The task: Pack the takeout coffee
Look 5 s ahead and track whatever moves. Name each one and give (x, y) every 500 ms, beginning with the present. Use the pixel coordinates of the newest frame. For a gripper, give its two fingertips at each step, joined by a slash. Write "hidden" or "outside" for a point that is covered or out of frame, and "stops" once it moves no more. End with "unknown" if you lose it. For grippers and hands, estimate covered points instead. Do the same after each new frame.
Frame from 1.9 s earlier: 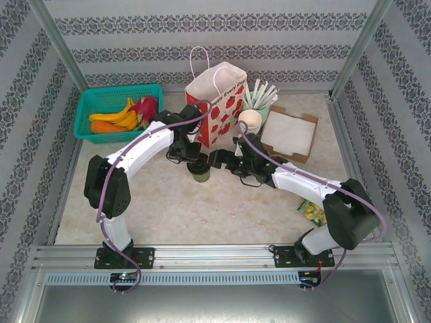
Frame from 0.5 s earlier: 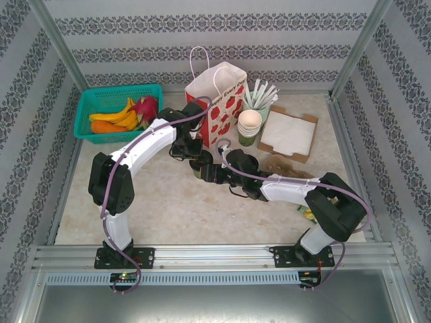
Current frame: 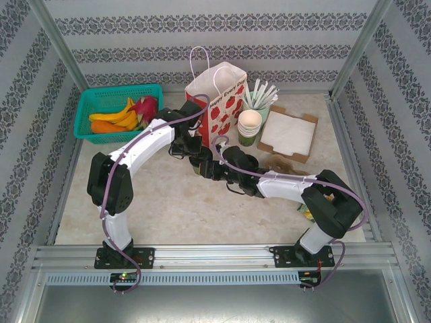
robot's left gripper: (193, 156)/(193, 156) (194, 155)/(194, 155) (194, 155)/(194, 155) (194, 155)/(194, 155) (194, 155)/(195, 155) (196, 155)/(196, 155) (195, 156)/(197, 156) (187, 149)/(195, 147) (163, 157)/(185, 149) (164, 167)/(185, 158) (165, 171)/(186, 162)
robot's right gripper: (201, 167)/(210, 167) (197, 169)/(211, 170) (208, 160)/(220, 160) (210, 161)/(220, 162) (209, 159)/(222, 163) (205, 157)/(217, 161) (206, 157)/(216, 161) (206, 156)/(217, 161) (204, 156)/(220, 162) (195, 155)/(216, 159) (194, 160)/(217, 161)

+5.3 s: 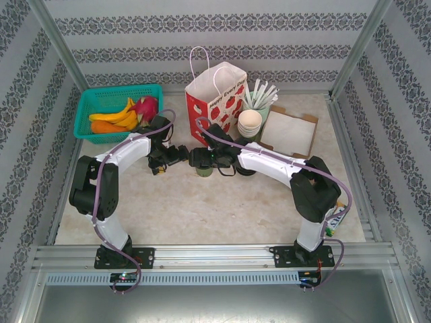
green coffee cup with black lid: (204, 162) (213, 160) (229, 157) (248, 155) (263, 145) (271, 139) (268, 135) (271, 135) stops
cardboard tray of white napkins: (288, 134) (288, 134) (288, 134) (288, 134) (291, 131) (298, 126) stops
robot's left gripper: (166, 171)/(186, 162) (166, 170)/(187, 161) (167, 169)/(188, 160) (169, 170)/(189, 161) (169, 170)/(189, 160) (169, 165)/(189, 156) (169, 151)/(190, 142) (169, 143)/(190, 134) (169, 144)/(190, 135) (171, 125)/(191, 112) (186, 107)/(200, 95)
robot's right gripper: (195, 161)/(215, 162) (203, 159)/(220, 161) (220, 146)/(236, 149) (240, 152)/(257, 157) (258, 141)/(273, 148) (266, 132)/(280, 141) (263, 128)/(278, 138) (264, 128)/(281, 139) (265, 129)/(284, 140) (277, 122)/(297, 135) (286, 134)/(307, 147)

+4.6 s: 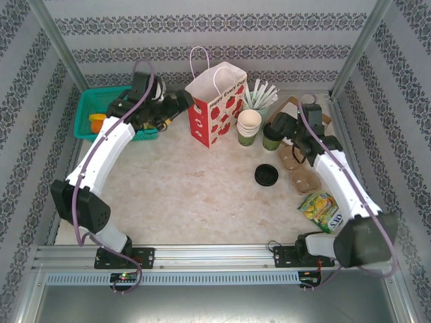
red and white paper bag: (215, 105) (215, 105) (209, 115) (202, 126) (197, 137) (205, 147) (213, 156) (220, 164) stops
brown pulp cup carrier: (299, 170) (299, 170) (299, 170) (299, 170) (299, 169) (299, 169) (299, 168) (298, 167) (298, 167) (297, 165) (298, 159)
robot's left gripper: (173, 119)/(192, 105) (187, 106)/(201, 94) (194, 99)/(195, 99) (179, 108)/(179, 108) (173, 134)/(173, 134) (180, 145)/(184, 144) (186, 152)/(195, 148) (161, 149)/(181, 147) (151, 139)/(173, 140) (149, 140)/(172, 139) (152, 130)/(173, 129)
robot's right gripper: (279, 121)/(300, 134) (286, 135)/(308, 147) (290, 140)/(312, 152) (292, 149)/(313, 162) (299, 166)/(317, 183) (297, 170)/(309, 184) (296, 162)/(305, 175) (294, 164)/(299, 173) (292, 165)/(296, 173) (293, 166)/(295, 169) (303, 166)/(303, 167)

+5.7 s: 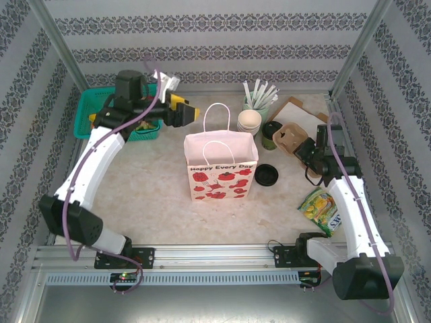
brown pulp cup carrier: (300, 149) (291, 140) (282, 131) (255, 118) (222, 110) (223, 123) (216, 134) (215, 137) (217, 141) (219, 146) (221, 147)
robot's left gripper: (189, 104)/(200, 112) (213, 109)/(220, 117) (219, 111)/(219, 112) (214, 113)/(214, 113) (213, 113)/(213, 113) (212, 112)/(212, 113) (213, 111)/(213, 111) (213, 112)/(213, 112) (214, 111)/(214, 111) (214, 105)/(214, 105) (209, 105)/(213, 108)
robot's right gripper: (302, 151)/(302, 152) (297, 151)/(297, 152) (290, 148)/(291, 148) (260, 112)/(261, 112) (224, 110)/(225, 111) (226, 126)/(226, 126) (219, 136)/(219, 136) (216, 140)/(216, 140) (224, 148)/(224, 149) (223, 157)/(224, 157) (223, 153)/(224, 153)

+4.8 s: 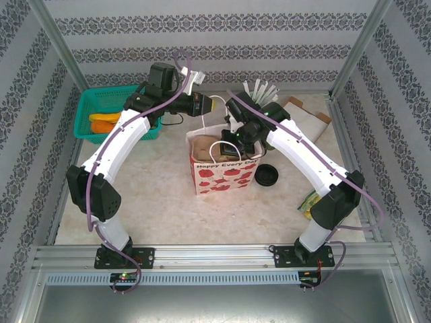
brown pulp cup carrier: (220, 148) (222, 146) (224, 145) (225, 145) (225, 145) (225, 147) (222, 150) (220, 153) (219, 155) (218, 157) (216, 159)
robot's left gripper: (213, 105)/(215, 105) (200, 113)/(206, 118) (207, 133)/(211, 145) (213, 135)/(219, 149) (214, 153)/(214, 154) (214, 152)/(216, 160) (195, 122)/(203, 136) (199, 115)/(208, 121) (209, 112)/(209, 112) stops
robot's right gripper: (224, 155)/(225, 155) (221, 151)/(222, 151) (222, 149)/(223, 149) (224, 150)/(225, 150) (228, 149)/(229, 149) (227, 152)/(228, 152) (224, 160)/(225, 160) (222, 160)/(223, 160) (221, 161)/(222, 161) (220, 167)/(221, 167) (218, 167)/(219, 167)

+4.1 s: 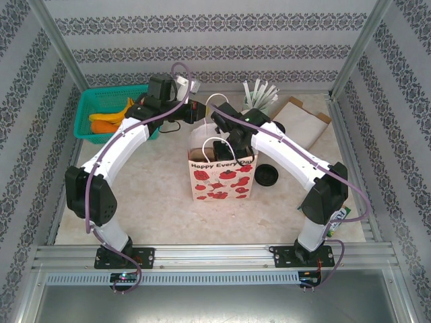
red and white paper bag: (222, 161) (220, 160) (218, 159) (216, 158) stops
brown pulp cup carrier: (219, 155) (217, 157) (215, 159) (215, 162) (215, 163) (215, 163) (214, 164) hidden hidden hidden hidden
robot's left gripper: (208, 110)/(208, 110) (209, 111)/(209, 111) (207, 112)/(208, 112) (199, 112)/(205, 115) (196, 129)/(201, 142) (205, 144)/(209, 158) (207, 152)/(207, 152) (205, 147)/(205, 147) (205, 145)/(205, 145) (187, 131)/(195, 141) (169, 126)/(185, 129)
robot's right gripper: (221, 164)/(222, 164) (219, 168)/(220, 168) (218, 168)/(219, 168) (217, 171)/(218, 171) (216, 174)/(217, 174) (216, 174)/(217, 174) (215, 173)/(216, 173) (213, 172)/(214, 172) (215, 179)/(216, 179) stops

